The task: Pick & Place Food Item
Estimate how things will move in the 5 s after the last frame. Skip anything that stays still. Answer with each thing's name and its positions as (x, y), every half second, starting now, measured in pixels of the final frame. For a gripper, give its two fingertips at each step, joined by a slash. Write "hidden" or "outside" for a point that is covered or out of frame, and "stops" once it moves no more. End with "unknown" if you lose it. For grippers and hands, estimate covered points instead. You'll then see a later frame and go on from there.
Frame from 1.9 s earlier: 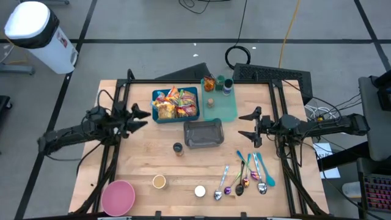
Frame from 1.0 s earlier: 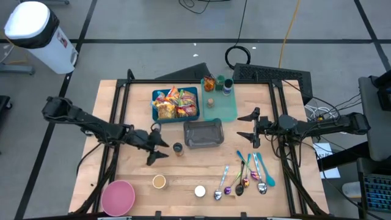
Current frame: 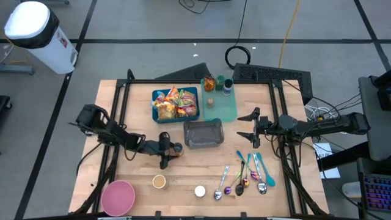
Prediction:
black-capped spice jar: (178, 150) (180, 150) (178, 151) (190, 138) (197, 133) (199, 133) (199, 133) (200, 132) (210, 119) (215, 109) (217, 102)
robot's left gripper: (178, 148)/(179, 158) (184, 150)/(185, 158) (184, 154)/(184, 161) (196, 137)/(197, 145) (202, 133)/(203, 140) (202, 134)/(203, 140) (202, 134)/(203, 141) (201, 134)/(203, 141) (199, 126)/(201, 140) (199, 122)/(201, 137) (199, 122)/(201, 137)
robot's right gripper: (237, 131)/(238, 118) (237, 131)/(238, 118) (238, 131)/(238, 119) (237, 131)/(237, 120) (227, 130)/(228, 119) (205, 133)/(206, 120) (196, 135)/(197, 123) (196, 133)/(197, 126) (204, 128)/(205, 120) (215, 102)/(219, 96) (211, 103)/(214, 97)

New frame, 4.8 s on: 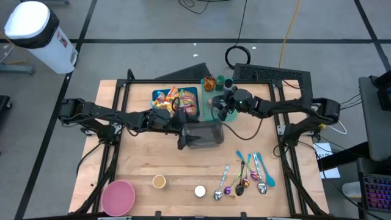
black-capped spice jar: (217, 104) (218, 98) (219, 94) stops
can with tan lid: (159, 182) (159, 182) (159, 182) (159, 182) (159, 182) (159, 182) (160, 182) (166, 176) (174, 165) (182, 154) (194, 136)
robot's left gripper: (199, 122)/(201, 137) (200, 121)/(201, 137) (200, 121)/(201, 137) (199, 122)/(201, 137) (196, 139)/(195, 153) (173, 164)/(171, 182) (164, 170)/(160, 188) (164, 173)/(162, 191) (163, 177)/(162, 189) (179, 159)/(179, 171) (198, 129)/(199, 142)
robot's right gripper: (213, 102)/(216, 96) (211, 97)/(215, 92) (216, 90)/(221, 85) (214, 93)/(221, 85) (215, 115)/(218, 103) (218, 134)/(219, 121) (219, 141)/(219, 128) (219, 141)/(219, 127) (219, 141)/(219, 127) (218, 141)/(218, 127) (212, 142)/(213, 129)

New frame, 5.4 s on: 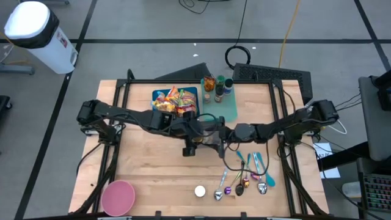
can with tan lid: (197, 135) (200, 136) (213, 132) (227, 127) (227, 129) (224, 131) (213, 132) (215, 132) stops
robot's left gripper: (202, 129)/(202, 142) (205, 128)/(206, 143) (203, 125)/(202, 143) (214, 118)/(215, 134) (226, 123)/(228, 139) (232, 129)/(233, 142) (220, 127)/(220, 140) (220, 129)/(221, 141) (219, 129)/(221, 141) (220, 130)/(221, 141) (218, 127)/(219, 142)
robot's right gripper: (203, 143)/(204, 130) (200, 143)/(201, 132) (214, 129)/(217, 117) (222, 135)/(224, 123) (222, 137)/(223, 125) (222, 139)/(222, 127) (223, 141)/(224, 124) (217, 136)/(219, 118) (213, 142)/(214, 125) (214, 137)/(215, 124) (215, 134)/(217, 122)

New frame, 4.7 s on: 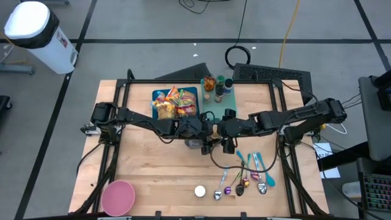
can with tan lid: (216, 131) (218, 126) (228, 108) (229, 98) stops
robot's left gripper: (219, 129)/(221, 142) (212, 124)/(214, 140) (205, 122)/(206, 138) (201, 117)/(204, 132) (201, 118)/(203, 133) (201, 118)/(203, 133) (198, 123)/(201, 137) (194, 149)/(194, 164) (187, 169)/(185, 184) (193, 175)/(191, 190) (199, 184)/(195, 200)
robot's right gripper: (214, 136)/(215, 125) (218, 131)/(220, 119) (229, 111)/(234, 100) (229, 100)/(235, 92) (227, 97)/(233, 90) (226, 97)/(232, 90) (226, 100)/(234, 89) (232, 129)/(232, 113) (237, 159)/(230, 141) (239, 167)/(232, 147) (239, 168)/(233, 148)

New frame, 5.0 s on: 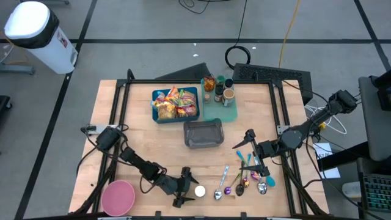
white-capped shaker: (200, 191) (201, 189) (202, 187) (202, 187) (202, 187) (203, 181) (203, 166) (206, 145) (207, 135) (208, 132) (210, 120)
robot's left gripper: (199, 184)/(195, 200) (202, 181)/(199, 197) (204, 179)/(201, 195) (209, 186)/(205, 202) (207, 183)/(203, 199) (207, 186)/(204, 194) (205, 167)/(205, 176) (206, 145)/(207, 153) (206, 137)/(207, 144) (206, 137)/(207, 144) (205, 134)/(206, 144)
robot's right gripper: (239, 168)/(233, 148) (239, 168)/(233, 148) (239, 168)/(233, 148) (239, 168)/(233, 148) (239, 168)/(233, 148) (239, 168)/(233, 149) (239, 168)/(233, 149) (226, 151)/(226, 133) (208, 139)/(209, 124) (205, 138)/(206, 125) (207, 134)/(207, 126)

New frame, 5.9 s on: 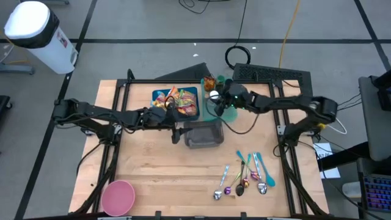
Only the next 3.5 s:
robot's right gripper: (211, 98)/(215, 93) (208, 99)/(212, 94) (206, 102)/(213, 90) (209, 116)/(213, 101) (238, 155)/(239, 138) (265, 165)/(272, 153) (264, 170)/(272, 159) (267, 168)/(271, 163)

